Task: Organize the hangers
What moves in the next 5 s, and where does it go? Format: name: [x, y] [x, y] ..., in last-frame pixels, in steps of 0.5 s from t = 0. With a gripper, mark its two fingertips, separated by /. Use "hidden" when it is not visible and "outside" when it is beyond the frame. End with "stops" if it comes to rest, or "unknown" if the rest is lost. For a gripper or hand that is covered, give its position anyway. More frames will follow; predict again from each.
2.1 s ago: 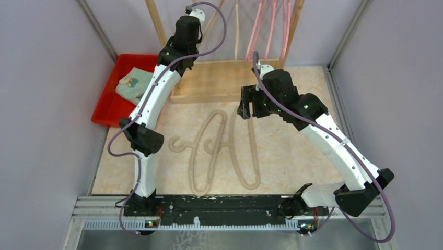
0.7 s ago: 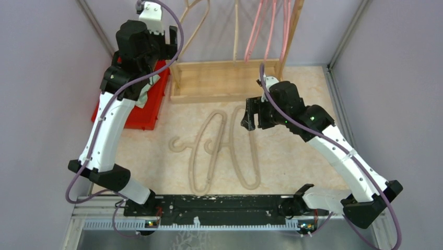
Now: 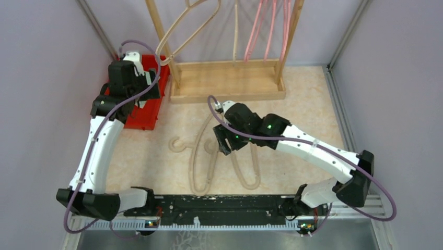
beige hanger: [204, 151] [204, 151] [204, 151] [203, 151] [211, 150] [208, 122] [202, 93] [194, 43] [205, 27] [203, 24] [199, 23]
robot's left gripper: [136, 90]/[157, 88] [136, 115]/[155, 110] [139, 120]/[158, 115] [140, 120]/[159, 115] [141, 121]/[160, 116] [139, 120]/[159, 114] [140, 119]/[159, 112] [141, 119]/[159, 112] [141, 118]/[160, 111] [141, 115]/[159, 108] [139, 113]/[159, 107]
robot's right gripper: [220, 149]/[233, 141] [198, 163]/[210, 156] [180, 173]/[192, 168] [187, 169]/[194, 167] [201, 169]/[202, 168] [207, 143]/[208, 143] [196, 121]/[198, 121] [184, 64]/[185, 64] [194, 36]/[195, 37] [191, 32]/[192, 33] [188, 26]/[189, 27]

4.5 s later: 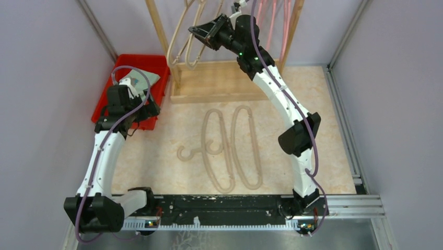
beige hanger: hidden hidden hidden [241, 21] [244, 21] [245, 20] [244, 17] [246, 18] [253, 21] [267, 21] [281, 21]
pink hanger: [258, 21] [260, 21] [262, 22] [262, 22] [263, 22] [264, 22] [266, 22] [269, 22] [269, 22] [276, 22] [283, 23]
pink hanger: [272, 21] [274, 21] [276, 22] [278, 23] [281, 23] [282, 23] [283, 23] [283, 23] [282, 23] [286, 23] [289, 23]
pink hanger: [286, 21] [287, 21] [289, 22] [294, 22] stops
robot's right gripper: [191, 31]/[192, 32] [188, 26]/[189, 27] [183, 26]/[184, 27] [186, 27]/[187, 29] [188, 27]/[191, 37] [200, 44]/[208, 54] [218, 40]/[226, 45] [211, 38]/[211, 38] [218, 13]/[218, 13] [248, 3]/[248, 3] [274, 10]/[274, 10]

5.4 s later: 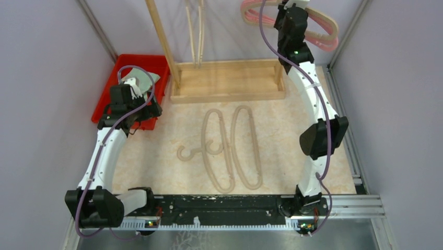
beige hanger: [214, 150] [214, 150] [214, 150] [214, 150] [211, 150] [209, 151] [208, 151] [207, 150] [217, 144] [232, 123] [229, 73]
beige hanger: [291, 21] [288, 20] [285, 19] stops
pink hanger: [289, 25] [284, 23] [279, 21] [273, 21] stops
robot's right gripper: [281, 9]/[285, 10] [258, 25]/[275, 21] [215, 123]/[229, 112] [216, 160]/[229, 152] [207, 172]/[218, 165] [201, 169]/[212, 163] [197, 167]/[208, 160] [200, 166]/[205, 163] [218, 165]/[219, 165] [232, 135]/[232, 135] [221, 85]/[222, 85]

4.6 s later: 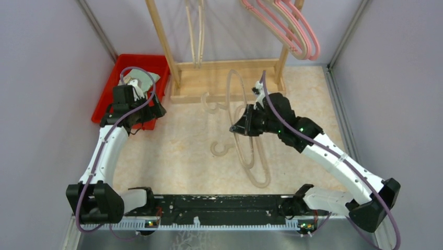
beige hanger: [236, 116] [226, 57] [221, 25] [221, 21] [228, 21] stops
beige hanger: [247, 146] [247, 146] [247, 146] [247, 146] [247, 146] [247, 146] [247, 146] [247, 146] [245, 147] [249, 135] [249, 110]
robot's right gripper: [233, 128]/[233, 129] [218, 61]/[219, 61] [214, 27]/[214, 27] [214, 21]/[214, 22] [222, 20]/[224, 35] [249, 54]/[263, 64] [238, 155]/[257, 147] [237, 164]/[253, 156] [238, 161]/[240, 160] [245, 159]/[246, 159] [241, 122]/[242, 122]

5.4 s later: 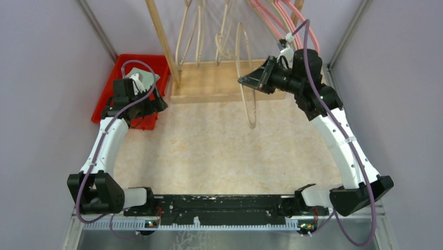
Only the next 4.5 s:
beige hanger: [243, 70] [246, 28] [242, 17] [242, 18] [242, 18] [241, 10] [244, 7] [255, 20] [249, 21] [243, 21]
beige hanger: [282, 21] [282, 21] [281, 21] [277, 21] [275, 21] [273, 22] [273, 22] [272, 23] [268, 22] [263, 21]
pink hanger: [272, 21] [273, 21] [277, 21] [282, 22] [284, 22] [285, 19] [292, 19] [291, 24] [285, 22] [279, 20]
pink hanger: [288, 21] [288, 21] [290, 21] [292, 22] [293, 22] stops
robot's right gripper: [241, 80]/[241, 81] [243, 36]/[243, 36] [240, 12]/[240, 13] [242, 22]/[242, 23] [243, 18]/[243, 19] [242, 10]/[242, 11] [249, 2]/[248, 4] outside/[251, 15] outside/[266, 23] [278, 27]/[287, 47]

